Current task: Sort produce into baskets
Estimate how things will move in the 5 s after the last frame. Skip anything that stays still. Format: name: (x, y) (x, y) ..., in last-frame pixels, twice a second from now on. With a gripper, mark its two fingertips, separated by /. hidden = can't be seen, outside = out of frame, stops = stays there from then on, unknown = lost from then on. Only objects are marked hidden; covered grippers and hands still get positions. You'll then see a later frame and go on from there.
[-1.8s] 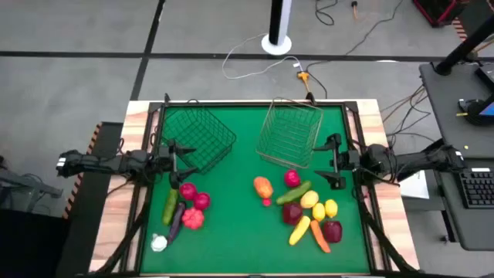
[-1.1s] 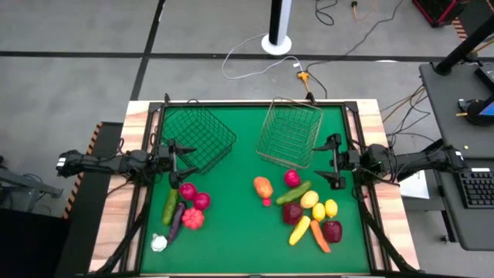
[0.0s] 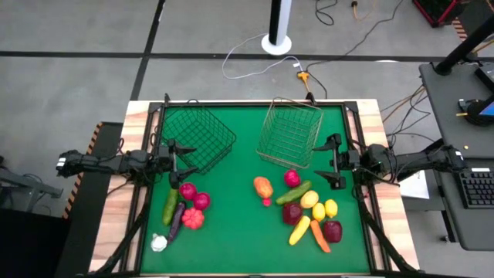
left gripper: (197, 149)/(198, 168) (195, 147)/(195, 164) (194, 144)/(192, 160) (193, 142)/(189, 157) (184, 154)/(170, 171) (195, 166)/(179, 185) (202, 167)/(189, 189) (206, 168)/(196, 190) (211, 170)/(203, 192) (215, 171)/(210, 194) (220, 171)/(216, 193)
right gripper: (313, 149)/(314, 171) (312, 150)/(315, 171) (311, 151)/(315, 170) (311, 146)/(316, 164) (301, 148)/(305, 165) (298, 157)/(295, 172) (294, 160)/(288, 176) (291, 171)/(289, 188) (288, 183)/(291, 201) (285, 195)/(294, 215) (283, 200)/(296, 219)

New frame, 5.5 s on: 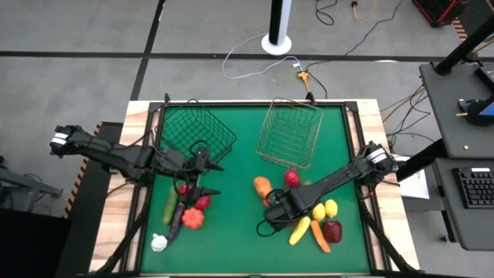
dark red apple: (292, 213) (292, 213) (290, 213) (289, 212) (279, 198) (278, 145) (284, 131) stops
left gripper: (224, 170)/(222, 192) (225, 169)/(222, 192) (225, 169)/(222, 192) (225, 169)/(222, 192) (225, 169)/(222, 191) (226, 170)/(224, 191) (230, 176)/(227, 197) (233, 182)/(230, 204) (234, 187)/(231, 209) (235, 189)/(233, 212) (232, 180)/(231, 203)
right gripper: (281, 204)/(299, 220) (281, 204)/(299, 219) (281, 206)/(297, 217) (281, 206)/(297, 216) (275, 190)/(285, 207) (278, 135)/(277, 156) (287, 123)/(278, 141) (292, 124)/(277, 139) (291, 121)/(277, 139) (283, 139)/(282, 164) (269, 180)/(274, 205)

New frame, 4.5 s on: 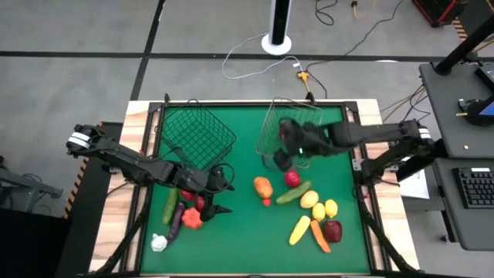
left gripper: (235, 189)/(233, 212) (232, 180)/(231, 203) (222, 165)/(225, 189) (219, 164)/(221, 190) (218, 164)/(220, 190) (218, 164)/(220, 190) (218, 164)/(220, 190) (218, 165)/(220, 190) (217, 168)/(218, 193) (212, 179)/(209, 204) (206, 191)/(200, 214)
right gripper: (283, 139)/(282, 164) (269, 180)/(274, 205) (261, 192)/(271, 212) (259, 195)/(271, 212) (260, 196)/(271, 208) (263, 198)/(269, 205) (263, 198)/(269, 205) (262, 197)/(269, 204) (264, 191)/(269, 199) (275, 168)/(272, 177) (285, 144)/(276, 155)

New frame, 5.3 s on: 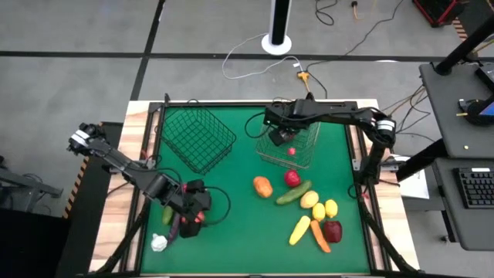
small red berry: (291, 151) (290, 163) stops
small orange pumpkin: (193, 219) (193, 219) (193, 219) (193, 219) (193, 219) (193, 219) (193, 217) (194, 215) (194, 216) (197, 205) (199, 150)
left gripper: (202, 198)/(194, 221) (194, 202)/(180, 227) (192, 203)/(180, 228) (194, 203)/(183, 228) (196, 203)/(185, 229) (196, 204)/(186, 229) (196, 205)/(188, 226) (196, 205)/(189, 225) (197, 206)/(190, 225) (199, 195)/(193, 215) (195, 140)/(200, 161)
right gripper: (292, 130)/(279, 141) (286, 133)/(277, 150) (279, 144)/(275, 164) (277, 149)/(274, 169) stops

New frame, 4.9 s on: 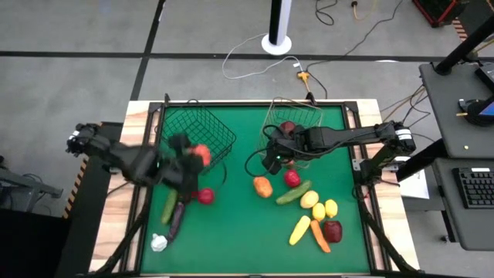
small orange pumpkin: (199, 156) (196, 127) (194, 130) (194, 132) (198, 134) stops
left gripper: (196, 145)/(200, 167) (192, 118)/(199, 137) (189, 121)/(199, 139) (189, 122)/(200, 141) (190, 119)/(200, 141) (189, 127)/(197, 150) (193, 148)/(200, 172) (195, 158)/(203, 181) stops
right gripper: (276, 149)/(272, 169) (276, 149)/(272, 169) (276, 149)/(272, 169) (276, 149)/(272, 169) (276, 149)/(272, 169) (274, 151)/(268, 173) (270, 164)/(263, 187) (268, 175)/(257, 195) (269, 180)/(252, 194) (270, 183)/(249, 192) (270, 183)/(249, 188)

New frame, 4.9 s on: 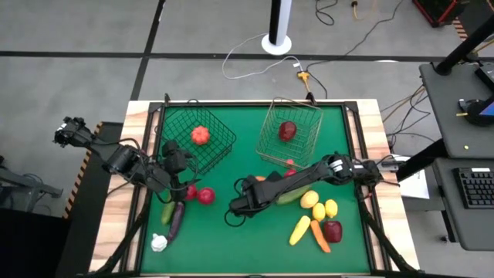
orange-brown potato: (262, 187) (258, 186) (256, 186) (240, 193) (227, 193) (221, 181) (215, 169) (207, 157) (199, 143) stops
left gripper: (194, 156)/(202, 179) (194, 156)/(202, 179) (194, 156)/(202, 179) (211, 177)/(210, 201) (219, 185)/(214, 208) (214, 173)/(214, 195) (209, 161)/(213, 181) (203, 148)/(210, 168) (198, 133)/(202, 154) stops
right gripper: (271, 183)/(249, 188) (267, 183)/(249, 188) (265, 183)/(248, 188) (247, 188)/(235, 199) (238, 189)/(228, 204) (242, 184)/(229, 202) (246, 178)/(231, 200) (248, 175)/(232, 197) (247, 173)/(234, 195) stops

